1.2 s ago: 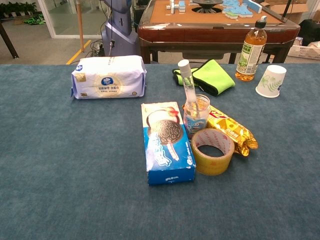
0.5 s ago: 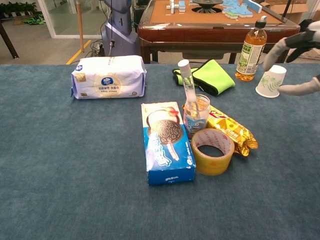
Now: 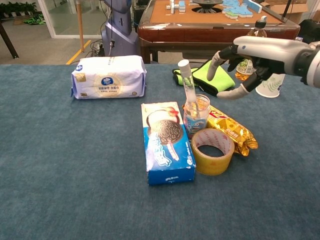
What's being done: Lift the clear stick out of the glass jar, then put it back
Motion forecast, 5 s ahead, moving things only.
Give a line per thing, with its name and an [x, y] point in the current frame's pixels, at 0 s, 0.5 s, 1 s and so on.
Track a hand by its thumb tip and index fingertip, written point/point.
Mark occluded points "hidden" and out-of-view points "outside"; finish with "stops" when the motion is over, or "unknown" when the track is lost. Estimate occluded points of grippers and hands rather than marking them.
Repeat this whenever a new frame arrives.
clear tube with white cap: [190, 97] [190, 97] [190, 97] [190, 97] [194, 86] [231, 50] [261, 39] [277, 41] [278, 45] [281, 48] [280, 51]
right robot hand: [218, 95]/[209, 79] [201, 98]/[195, 86] [195, 101]/[193, 88] [193, 100]/[190, 86] [195, 91]/[186, 73] [233, 53]/[227, 46] [266, 37]/[260, 31] [280, 41]/[273, 34] [283, 42]/[276, 37] [286, 45]/[279, 39] [285, 48]/[278, 42]

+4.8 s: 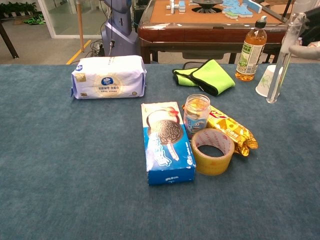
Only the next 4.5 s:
clear tube with white cap: [286, 49] [271, 53] [278, 52] [281, 49] [280, 47] [223, 43] [209, 55] [210, 83] [199, 100] [198, 100]
right robot hand: [290, 49]/[283, 41] [278, 47]/[270, 43] [282, 50]/[275, 43] [286, 47]/[278, 41] [284, 47]/[277, 41] [227, 40]/[221, 33] [211, 55]/[208, 46] [216, 83]/[213, 65] [222, 98]/[211, 59] outside

